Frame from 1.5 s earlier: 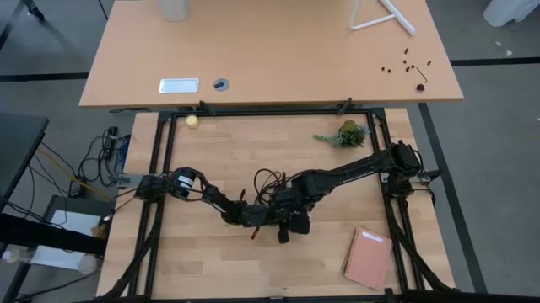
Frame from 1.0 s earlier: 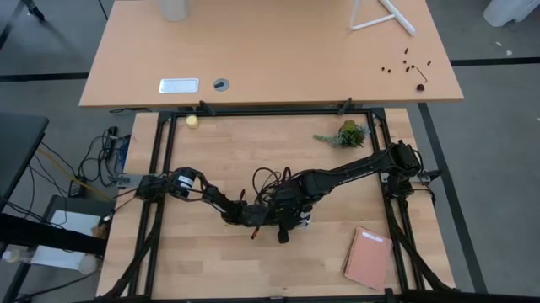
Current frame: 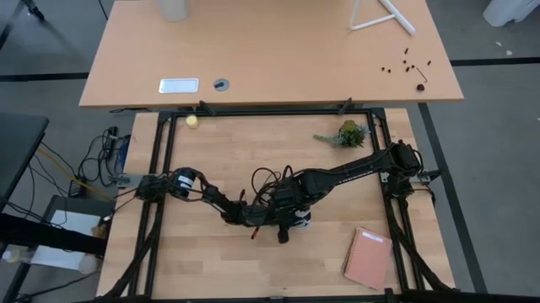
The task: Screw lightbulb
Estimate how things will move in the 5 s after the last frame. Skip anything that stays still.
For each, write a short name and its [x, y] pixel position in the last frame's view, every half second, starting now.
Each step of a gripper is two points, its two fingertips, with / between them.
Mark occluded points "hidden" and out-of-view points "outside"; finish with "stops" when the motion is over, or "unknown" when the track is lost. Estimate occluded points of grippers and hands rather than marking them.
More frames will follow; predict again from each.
robot's right gripper: [290, 213]/[303, 205] [291, 216]/[301, 200] [304, 222]/[297, 202] [307, 223]/[291, 209] [308, 219]/[294, 206] [304, 219]/[294, 208] [298, 219]/[296, 204] [293, 217]/[301, 205] [291, 216]/[303, 206] [286, 211]/[295, 194] [310, 226]/[317, 208]

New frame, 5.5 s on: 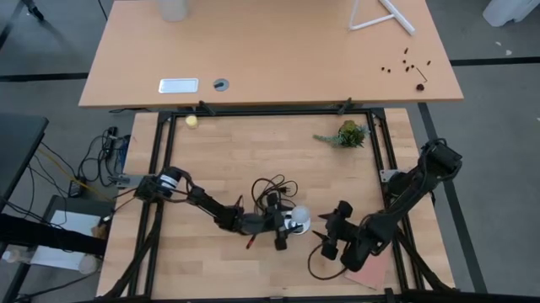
robot's left gripper: [300, 209]/[303, 224] [295, 208]/[299, 223] [294, 211]/[297, 226] [297, 209]/[300, 225] [301, 211]/[300, 228] [294, 201]/[294, 217] [290, 205]/[290, 221] [283, 220]/[286, 233] [288, 211]/[291, 223] [292, 211]/[296, 223] [297, 209]/[300, 222]
robot's right gripper: [313, 231]/[319, 216] [307, 226]/[310, 212] [307, 223]/[310, 209] [306, 224]/[309, 211] [305, 224]/[308, 211] [303, 221]/[307, 208] [303, 222]/[307, 209] [303, 223]/[307, 210] [302, 219]/[305, 207] stops

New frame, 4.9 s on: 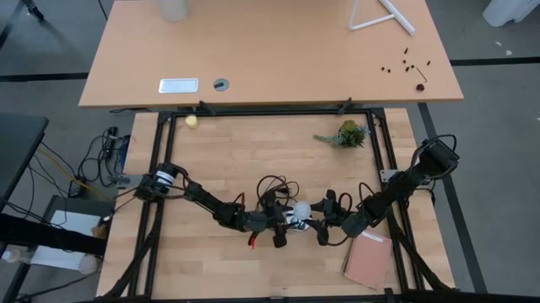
robot's right gripper: [301, 218]/[304, 206] [300, 218]/[304, 206] [300, 220]/[303, 207] [300, 219]/[303, 207] [300, 219]/[303, 207] [301, 221]/[303, 209] [308, 227]/[311, 215] [311, 220]/[318, 210] [311, 216]/[319, 205] [308, 220]/[314, 206] [308, 219]/[314, 206]

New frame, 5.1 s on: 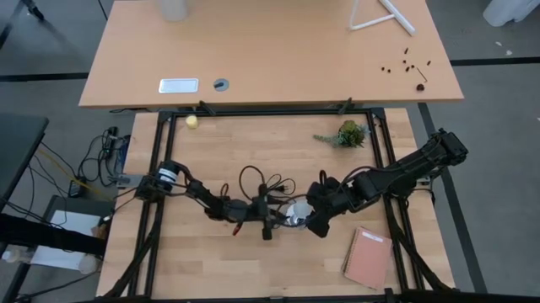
robot's left gripper: [289, 204]/[291, 216] [295, 207]/[296, 220] [300, 204]/[303, 220] [302, 204]/[304, 218] stops
robot's right gripper: [307, 218]/[313, 205] [307, 218]/[313, 204] [303, 218]/[309, 205] [304, 217]/[309, 204] [304, 211]/[311, 199] [308, 225]/[315, 213] [300, 224]/[312, 210] [291, 216]/[305, 202] [290, 216]/[303, 202] [292, 215]/[303, 204] [295, 212]/[305, 202]

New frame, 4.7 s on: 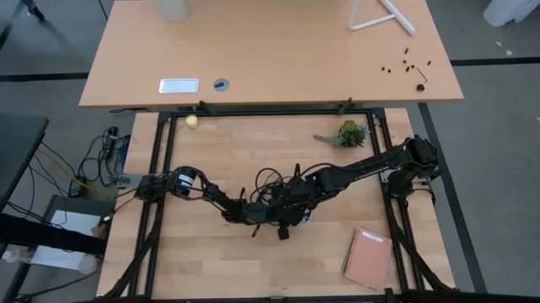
robot's right gripper: [294, 213]/[304, 203] [296, 213]/[304, 203] [301, 217]/[297, 203] [305, 213]/[292, 205] [305, 208]/[290, 205] [307, 225]/[290, 211] [289, 212]/[294, 190] [288, 208]/[306, 197] [292, 209]/[310, 201] stops

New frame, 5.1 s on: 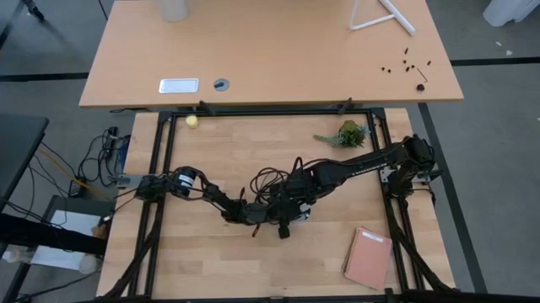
robot's right gripper: [293, 207]/[309, 198] [298, 207]/[314, 195] [297, 208]/[313, 197] [298, 209]/[312, 195] [300, 211]/[314, 198] [296, 210]/[311, 199] [297, 212]/[312, 201] [300, 211]/[309, 201] [305, 214]/[304, 199] [310, 211]/[297, 201] [308, 209]/[293, 201]

